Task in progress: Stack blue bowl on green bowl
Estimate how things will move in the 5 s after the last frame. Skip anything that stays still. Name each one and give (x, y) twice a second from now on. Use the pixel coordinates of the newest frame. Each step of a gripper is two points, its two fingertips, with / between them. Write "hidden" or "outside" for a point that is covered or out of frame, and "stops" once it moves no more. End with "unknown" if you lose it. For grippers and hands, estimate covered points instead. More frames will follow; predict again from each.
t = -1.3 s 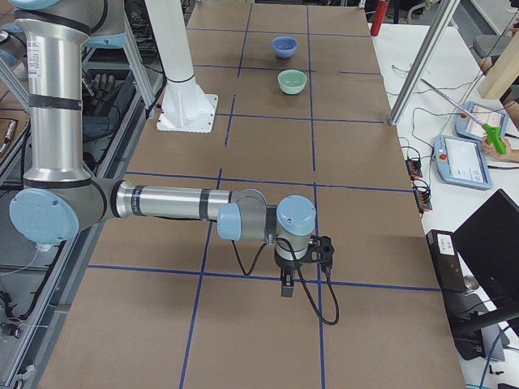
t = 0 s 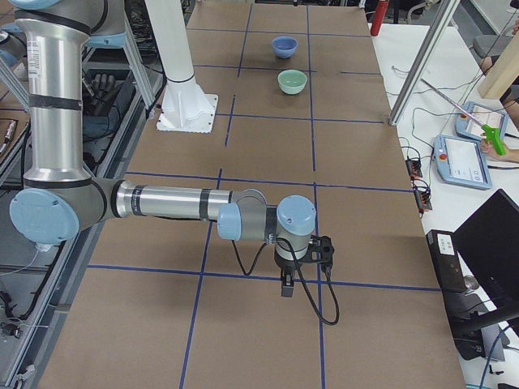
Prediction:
blue bowl: (284, 47) (284, 47) (284, 47) (284, 47) (284, 43) (286, 31) (290, 18) (297, 13) (297, 32) (296, 51) (295, 68)
right gripper: outside (293, 24)/(293, 21) (290, 32)/(290, 28) (287, 40)/(287, 37) (286, 39)/(286, 36) (287, 26)/(287, 23) (291, 13)/(291, 10) (296, 6)/(296, 5) (295, 25)/(295, 23) (293, 44)/(293, 42) (292, 61)/(292, 59)

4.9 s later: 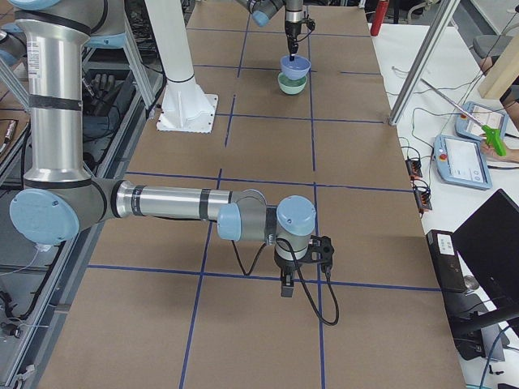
right gripper: (292, 61)/(292, 58) (291, 64)/(291, 60) (292, 60)/(292, 56) (297, 50)/(297, 46) (314, 19)/(314, 16) outside outside outside outside outside outside

